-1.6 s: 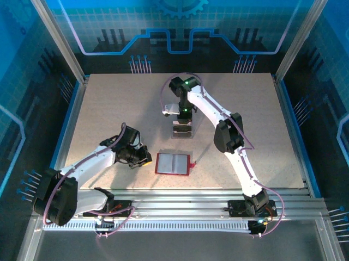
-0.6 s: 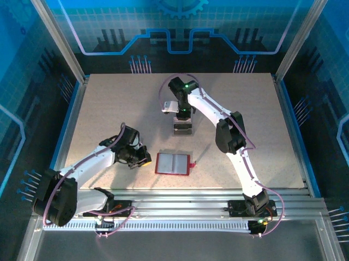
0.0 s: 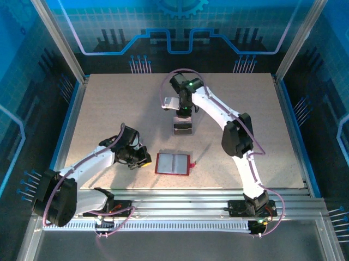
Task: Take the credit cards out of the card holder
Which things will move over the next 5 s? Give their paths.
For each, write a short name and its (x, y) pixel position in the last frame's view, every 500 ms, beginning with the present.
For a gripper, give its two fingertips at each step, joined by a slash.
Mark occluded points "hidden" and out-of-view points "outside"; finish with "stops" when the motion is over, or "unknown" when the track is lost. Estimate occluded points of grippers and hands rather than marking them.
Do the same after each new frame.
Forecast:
robot's left gripper: (150, 163)/(150, 162) (153, 164)/(154, 164) (156, 168)/(157, 168) (159, 171)/(159, 171) (159, 168)/(160, 168) (160, 166)/(160, 166) (159, 165)/(159, 165) (160, 164)/(160, 164) (162, 163)/(162, 163) stops
robot's right gripper: (182, 116)/(182, 113) (179, 131)/(181, 128) (178, 151)/(180, 150) (170, 158)/(171, 158) (163, 163)/(165, 163) (164, 164)/(166, 164) (164, 164)/(169, 165) (166, 164)/(171, 165) (168, 165)/(173, 165) stops

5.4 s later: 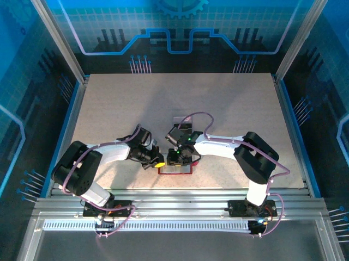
robot's left gripper: (164, 164)/(164, 164) (164, 164)/(164, 164) (163, 162)/(165, 161) (166, 160)/(168, 158) (166, 161)/(169, 158) (168, 161)/(171, 158) (169, 161)/(172, 158) (177, 158)/(181, 154) (183, 163)/(190, 158) (183, 164)/(191, 159) (175, 153)/(182, 148)
robot's right gripper: (171, 164)/(176, 164) (172, 165)/(178, 165) (173, 165)/(179, 166) (173, 165)/(178, 166) (173, 165)/(178, 166) (173, 165)/(178, 166) (174, 161)/(180, 162) (190, 154)/(196, 156) (194, 153)/(200, 155) (196, 153)/(201, 155) (190, 155)/(196, 157)

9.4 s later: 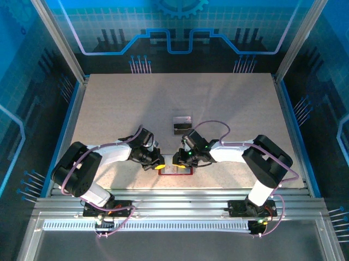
pale pink credit card: (170, 164) (170, 164) (170, 164) (170, 164) (171, 164) (171, 164) (174, 164) (177, 164) stops
robot's right gripper: (174, 164)/(178, 165) (173, 164)/(177, 165) (174, 164)/(176, 165) (176, 165)/(176, 165) (178, 164)/(178, 164) (175, 163)/(176, 163) (175, 164)/(175, 164) (182, 164)/(182, 164) (185, 163)/(185, 163) (182, 164)/(182, 164) (181, 164)/(182, 164)

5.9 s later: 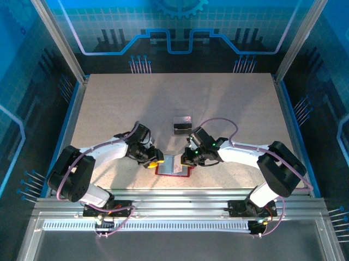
pale pink credit card: (178, 164) (179, 161) (181, 158) (186, 157) (192, 158) (191, 151) (187, 137) (183, 123) (182, 118) stops
robot's left gripper: (157, 164)/(163, 161) (157, 168)/(163, 165) (157, 167)/(163, 164) (156, 163)/(162, 160) (156, 161)/(162, 158) (155, 159)/(160, 157) (153, 159)/(158, 155) (151, 159)/(157, 156) (150, 159)/(156, 155) (146, 160)/(152, 156) (137, 155)/(143, 151)
robot's right gripper: (182, 163)/(182, 163) (182, 162)/(182, 162) (184, 160)/(184, 160) (189, 155)/(189, 155) (195, 159)/(195, 159) (195, 150)/(195, 150) (190, 136)/(190, 136) (184, 119)/(184, 119) (185, 116)/(185, 116) (184, 118)/(184, 118) (184, 119)/(184, 118)

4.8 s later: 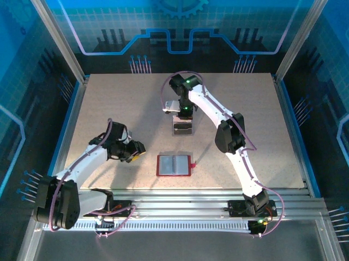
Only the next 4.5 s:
robot's left gripper: (139, 156)/(145, 152) (138, 155)/(143, 151) (140, 155)/(145, 150) (144, 153)/(149, 149) (154, 158)/(159, 155) (156, 163)/(159, 161) (157, 165)/(158, 165) (159, 166)/(159, 166) stops
robot's right gripper: (184, 119)/(184, 119) (183, 119)/(183, 117) (183, 118)/(183, 116) (184, 123)/(186, 120) (186, 135)/(189, 133) (177, 152)/(179, 152) (168, 164)/(169, 164) (167, 165)/(168, 165) (167, 167)/(170, 167) (168, 168)/(172, 168)

